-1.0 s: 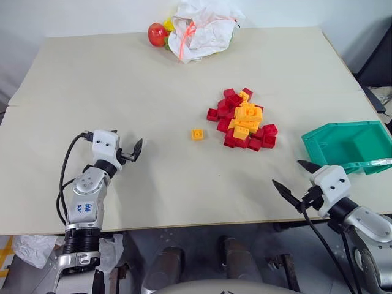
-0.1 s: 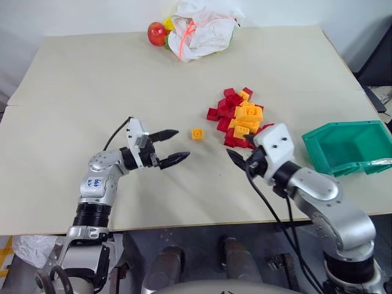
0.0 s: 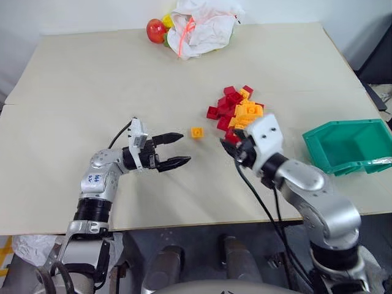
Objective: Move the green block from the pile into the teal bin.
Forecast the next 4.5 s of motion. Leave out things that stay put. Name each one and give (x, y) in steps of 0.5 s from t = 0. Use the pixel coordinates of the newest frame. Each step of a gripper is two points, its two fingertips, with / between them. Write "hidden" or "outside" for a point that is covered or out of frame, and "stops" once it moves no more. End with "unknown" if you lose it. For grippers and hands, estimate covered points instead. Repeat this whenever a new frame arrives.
green block: hidden hidden (239, 121) (242, 121) (245, 121) (243, 120) (242, 118) (241, 118) (322, 124) (333, 145)
long yellow block: (251, 111) (243, 109) (282, 120) hidden hidden hidden (290, 124) (288, 123) (297, 129) (292, 126)
left gripper: (184, 135)/(191, 158) (181, 135)/(185, 162) (180, 135)/(186, 160) (183, 131)/(189, 157) (185, 131)/(191, 157) (187, 131)/(193, 157) (188, 131)/(194, 157) (187, 132)/(195, 157) (209, 132)/(215, 159) (218, 123)/(222, 151)
right gripper: (220, 139)/(235, 130) (210, 124)/(232, 118) (250, 129)/(273, 125) (241, 128)/(256, 121) (246, 141)/(256, 129) (235, 134)/(247, 120) (224, 126)/(238, 111) (228, 122)/(238, 110) (305, 132)/(325, 119) (333, 135)/(355, 123)

